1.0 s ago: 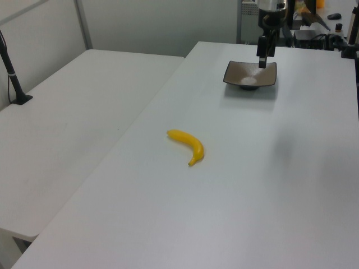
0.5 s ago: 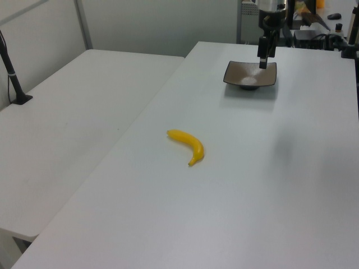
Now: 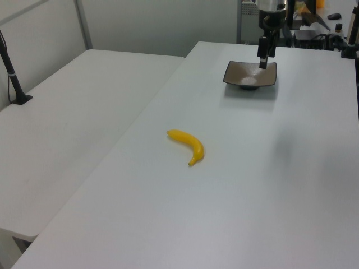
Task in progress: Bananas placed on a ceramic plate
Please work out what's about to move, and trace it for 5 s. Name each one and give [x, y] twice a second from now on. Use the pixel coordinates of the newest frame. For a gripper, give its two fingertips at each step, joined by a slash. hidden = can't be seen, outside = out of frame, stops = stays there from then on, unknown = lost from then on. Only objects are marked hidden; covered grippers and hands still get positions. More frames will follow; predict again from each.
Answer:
yellow banana: [190, 143] [190, 143] [190, 143] [190, 143] [190, 143] [190, 143] [190, 143] [190, 143] [190, 142] [188, 129] [200, 113]
gripper: [271, 58]/[263, 68] [271, 57]/[263, 68] [269, 57]/[261, 67] [254, 60]/[242, 68] [233, 85]/[215, 90] [220, 109]/[202, 114] [209, 123]/[189, 129] [204, 137]/[184, 144] [194, 139]/[187, 143] [190, 127]/[184, 130] [203, 110]/[198, 113]

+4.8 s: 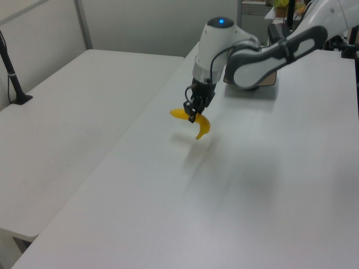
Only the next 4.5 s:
yellow banana: [194, 120] [208, 104] [222, 87] [242, 67] [255, 62] [267, 71] [271, 73] stops
gripper: [196, 119]/[191, 122] [210, 98]/[205, 102] [224, 85]/[221, 89] [244, 65]/[241, 69] [256, 59]/[254, 63] [262, 50]/[254, 62] [264, 52]/[254, 63] [263, 52]/[253, 63] [257, 50]/[246, 60] [261, 57]/[252, 68]

